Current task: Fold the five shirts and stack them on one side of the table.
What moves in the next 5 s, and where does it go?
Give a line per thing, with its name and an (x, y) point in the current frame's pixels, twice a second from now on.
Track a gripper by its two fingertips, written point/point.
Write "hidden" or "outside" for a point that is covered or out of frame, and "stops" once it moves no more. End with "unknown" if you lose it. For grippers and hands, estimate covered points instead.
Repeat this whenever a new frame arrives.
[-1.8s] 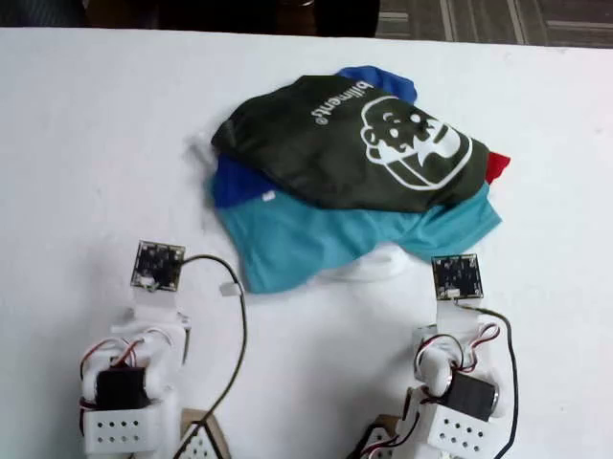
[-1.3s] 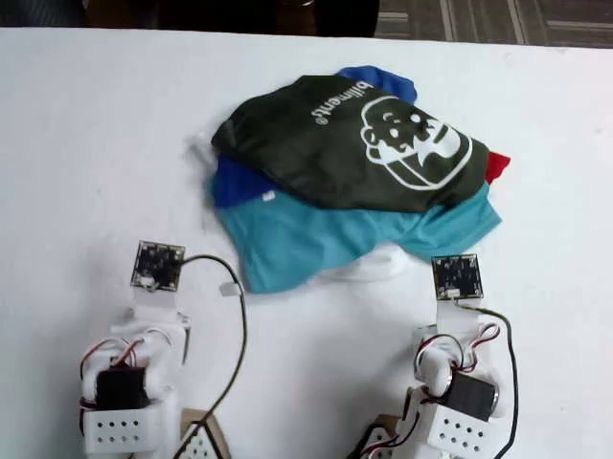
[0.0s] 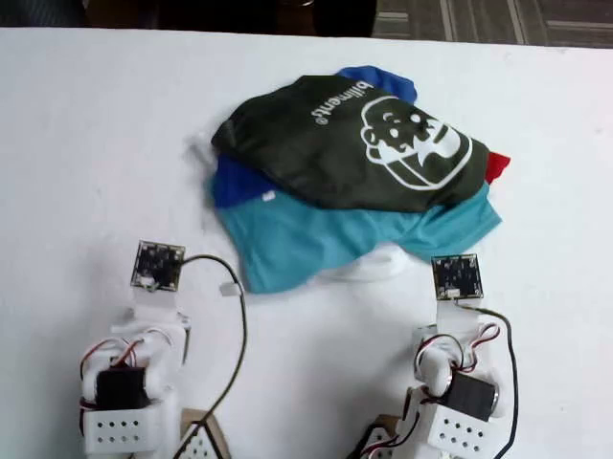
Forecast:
left gripper: (165, 317)/(175, 318) (165, 317)/(175, 318) (165, 317)/(175, 318) (163, 300)/(174, 301) (160, 280)/(173, 279) (154, 273)/(166, 271) (150, 271)/(162, 269) (141, 252)/(159, 251) (127, 225)/(154, 224) (150, 198)/(177, 200) (181, 171)/(206, 176)
right gripper: (430, 332)/(442, 333) (430, 332)/(442, 333) (430, 332)/(442, 333) (430, 332)/(442, 333) (430, 332)/(442, 333) (430, 332)/(442, 333) (430, 332)/(442, 333) (436, 317)/(448, 317) (445, 291)/(458, 292) (446, 285)/(458, 286) (444, 285)/(456, 284)

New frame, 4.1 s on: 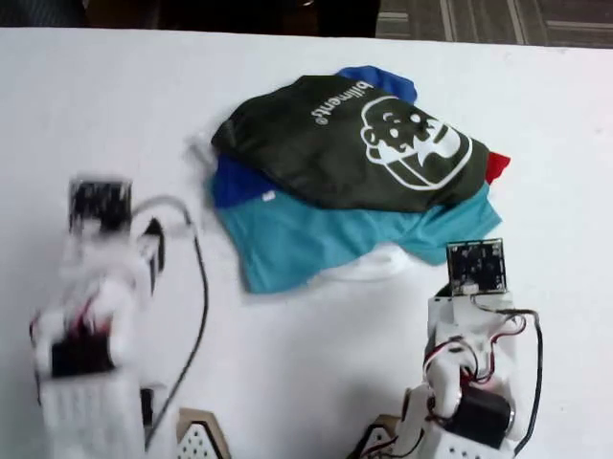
dark green printed shirt: (352, 145) (350, 145) (348, 145) (347, 144) (347, 144) (347, 144) (344, 144) (342, 144) (235, 186) (103, 239) (76, 266)
left gripper: (125, 220)/(153, 219) (156, 193)/(183, 195) (187, 166)/(212, 171) (193, 143)/(220, 148) (198, 144)/(233, 154) (229, 152)/(244, 157) (225, 148)/(234, 151) (211, 140)/(221, 144) outside outside outside
right gripper: (447, 286)/(460, 287) (445, 285)/(458, 285) (443, 285)/(456, 283) (441, 285)/(453, 283) (440, 286)/(452, 284) (437, 291)/(449, 288) (437, 290)/(449, 288) (438, 288)/(451, 286) (429, 268)/(441, 266) (418, 243)/(429, 241) (413, 261)/(425, 260)

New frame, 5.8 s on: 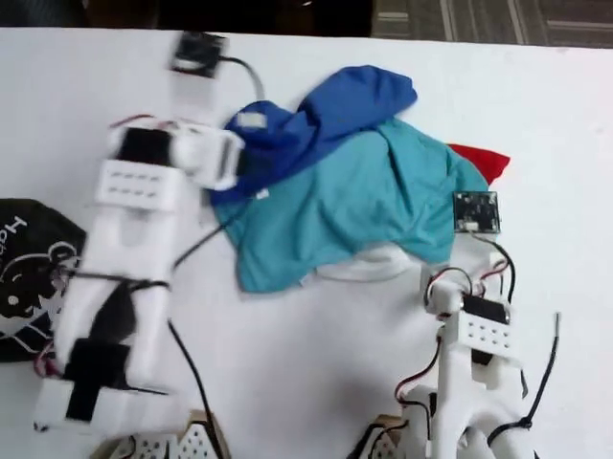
dark green printed shirt: (59, 282) (59, 282) (59, 282) (59, 282) (58, 287) (56, 294) stops
royal blue shirt: (305, 132) (306, 131) (291, 120) (150, 116) (29, 153) (5, 177) stops
teal shirt: (352, 204) (354, 200) (315, 192) (159, 192) (54, 221) (41, 245) stops
red shirt: (383, 184) (383, 184) (356, 182) (240, 185) (136, 198) (109, 206) stops
left gripper: (205, 158)/(247, 166) (265, 180)/(292, 187) (220, 167)/(231, 171) outside outside outside (75, 129)/(117, 118) (188, 142)/(223, 139) (210, 145)/(233, 145) (201, 144)/(211, 146) (175, 160)/(184, 161)
right gripper: (436, 285)/(447, 285) (437, 288)/(448, 288) (436, 288)/(447, 288) (436, 288)/(447, 288) (436, 288)/(447, 288) (436, 288)/(447, 288) (436, 288)/(447, 288) (436, 288)/(447, 288) (436, 288)/(447, 288) (436, 288)/(447, 288) (384, 284)/(402, 279)

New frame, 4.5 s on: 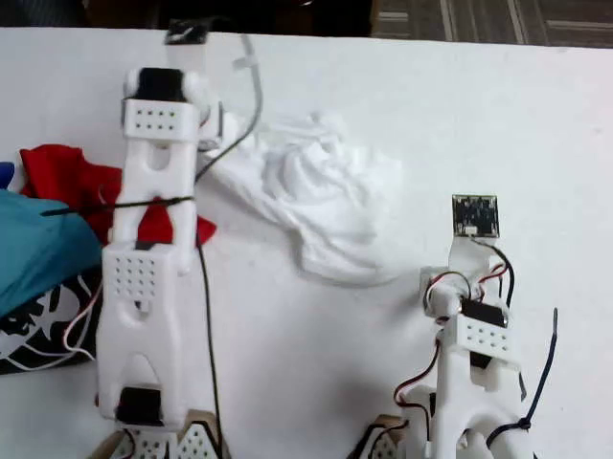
white printed shirt: (306, 190) (300, 192) (293, 195) (291, 194) (292, 192) (292, 190) (314, 182) (328, 184) (330, 190) stops
left gripper: (201, 144)/(211, 146) (175, 160)/(184, 161) (149, 177)/(158, 176) (144, 180)/(152, 179) (144, 180)/(152, 179) (144, 180)/(152, 179) (189, 175)/(204, 179) (216, 201)/(239, 212) (218, 232)/(247, 247) (217, 241)/(242, 254) (220, 247)/(242, 261)
right gripper: (436, 288)/(447, 288) (384, 284)/(402, 279) (332, 281)/(357, 270) (325, 272)/(347, 262) (330, 262)/(347, 255) (334, 252)/(346, 247) (409, 216)/(420, 214) (453, 201)/(464, 200) (460, 204)/(470, 202) stops

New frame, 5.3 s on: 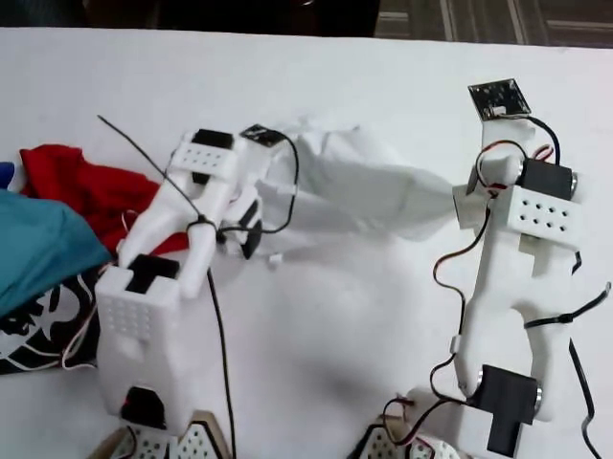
white printed shirt: (329, 191) (333, 189) (350, 176) (356, 172) (333, 263) (316, 295) (322, 303) (338, 283) (341, 252) (337, 234) (334, 245)
left gripper: (221, 243)/(247, 258) (226, 233)/(238, 238) (207, 173)/(216, 175) (145, 118)/(155, 118) (54, 158)/(82, 170) (55, 169)/(80, 176) (55, 191)/(80, 201) (111, 175)/(128, 178) (180, 134)/(191, 135) (199, 116)/(211, 118) (198, 137)/(210, 139)
right gripper: (460, 204)/(470, 202) (456, 212)/(466, 210) (488, 164)/(500, 162) (538, 129)/(554, 137) (577, 257)/(591, 269) (605, 313)/(611, 324) (606, 335)/(611, 347) (578, 225)/(596, 228) (509, 115)/(529, 113) (470, 98)/(484, 98) (446, 133)/(458, 133)

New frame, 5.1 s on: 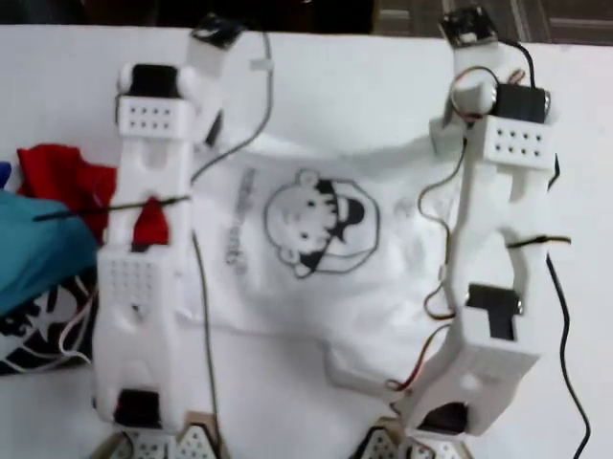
white printed shirt: (333, 251) (328, 268) (322, 290) (320, 291) (321, 290) (323, 288) (324, 286) (326, 273) (333, 239) stops
left gripper: (198, 144)/(210, 146) (170, 196)/(182, 198) (152, 267)/(166, 272) (154, 301)/(168, 311) (159, 295)/(173, 308) (173, 266)/(185, 277) (188, 237)/(198, 245) (201, 208)/(211, 213) (206, 190)/(216, 194) (193, 201)/(204, 208) (177, 220)/(200, 225)
right gripper: (440, 144)/(451, 143) (419, 200)/(430, 198) (424, 326)/(436, 323) (427, 356)/(444, 353) (418, 352)/(442, 348) (410, 318)/(429, 315) (402, 284)/(416, 281) (397, 242)/(409, 239) (410, 199)/(421, 198) (423, 195)/(445, 195) (368, 269)/(396, 261)

